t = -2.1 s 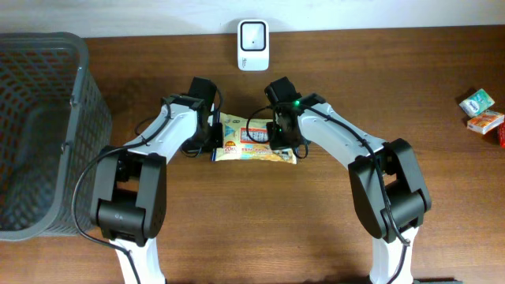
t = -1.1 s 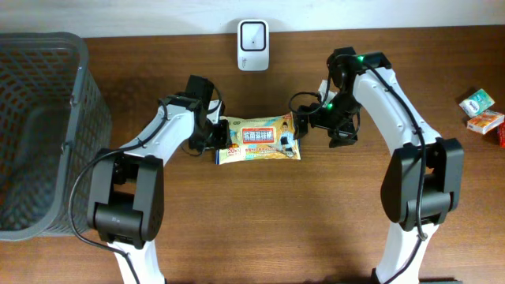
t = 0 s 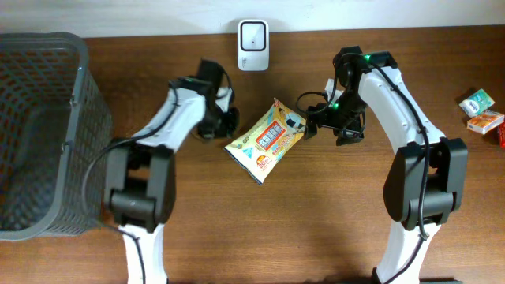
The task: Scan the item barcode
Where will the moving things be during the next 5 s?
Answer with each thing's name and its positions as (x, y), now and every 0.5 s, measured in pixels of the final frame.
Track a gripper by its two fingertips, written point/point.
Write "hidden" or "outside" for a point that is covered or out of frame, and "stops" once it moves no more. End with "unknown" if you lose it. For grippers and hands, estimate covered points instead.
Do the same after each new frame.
yellow snack bag: (267, 140) (273, 145) (276, 147) (276, 147) (275, 145) (273, 142) (270, 143) stops
robot's left gripper: (233, 134)/(233, 134) (251, 158)/(251, 158) (188, 135)/(209, 128) (172, 140)/(204, 128) (162, 147)/(194, 132) stops
robot's right gripper: (306, 137)/(336, 142) (306, 133)/(336, 139) (274, 133)/(308, 132) (255, 141)/(287, 135) (247, 153)/(277, 145) (268, 145)/(269, 144) (249, 118)/(249, 118) (249, 139)/(251, 139) (306, 125)/(324, 131) (268, 123)/(269, 123) (275, 132)/(277, 132)

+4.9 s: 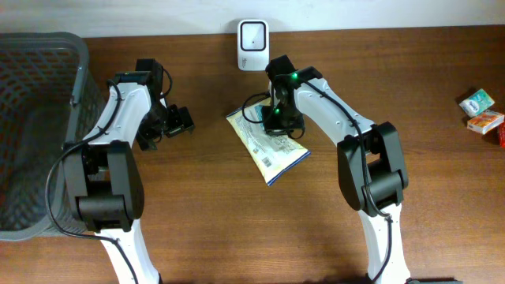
yellow snack bag: (267, 140) (267, 142) (272, 141) (274, 140) (273, 140) (278, 141) stops
robot's right gripper: (273, 133)/(275, 133) (265, 119)/(269, 119) (258, 137)/(261, 137) (267, 119)/(273, 118) (268, 134)/(271, 134) (284, 135)/(295, 134) (286, 157)/(297, 156) (262, 103)/(280, 102) (265, 114)/(284, 113) (285, 68)/(330, 63) (353, 57)/(399, 54)

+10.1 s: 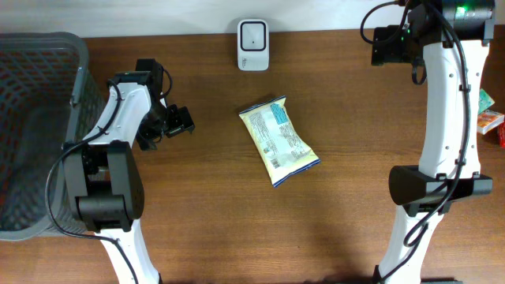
yellow snack bag: (278, 141) (278, 141) (278, 141) (278, 141) (278, 141) (278, 141) (278, 141) (278, 139) (300, 122) (273, 136) (264, 143)
robot's right gripper: (379, 55)/(426, 56) (379, 55)/(426, 56) (379, 55)/(426, 56) (373, 49)/(419, 50) (340, 64)/(380, 67) (297, 116)/(329, 114) (281, 136)/(303, 134) (291, 137)/(291, 137) (318, 108)/(319, 108) (277, 131)/(277, 131) (276, 126)/(304, 122)

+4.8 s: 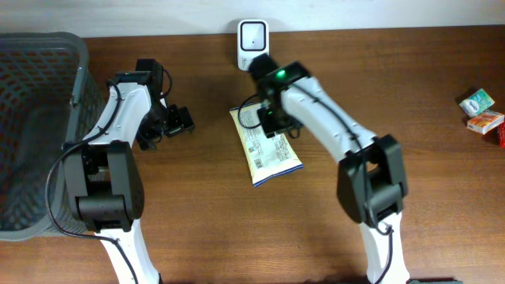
yellow snack bag: (264, 143) (264, 143) (302, 125) (339, 107) (302, 137) (278, 147) (278, 145) (278, 141) (277, 140) (276, 139) (270, 118)
robot's right gripper: (271, 132)/(290, 127) (265, 138)/(286, 137) (279, 133)/(280, 133) (341, 103)/(341, 102) (294, 130)/(297, 129) (261, 126)/(296, 117) (266, 151)/(291, 141) (283, 143)/(283, 143) (272, 143)/(299, 136) (272, 142)/(289, 138) (277, 134)/(277, 134)

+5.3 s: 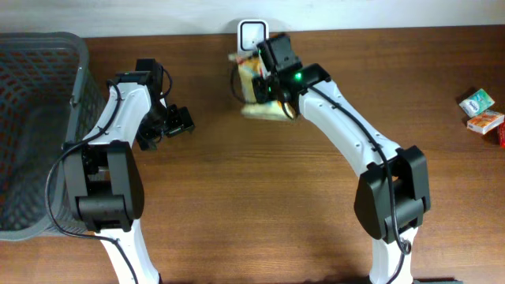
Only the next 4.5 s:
yellow snack bag: (262, 87) (257, 51) (262, 20) (335, 26) (477, 90) (482, 116) hidden (483, 121) stops
robot's right gripper: (266, 82)/(267, 81) (255, 26)/(255, 26) (268, 19)/(268, 19) outside outside outside (457, 39)/(502, 65) (393, 128)/(438, 143) (380, 186)/(424, 198) (377, 192)/(423, 200)

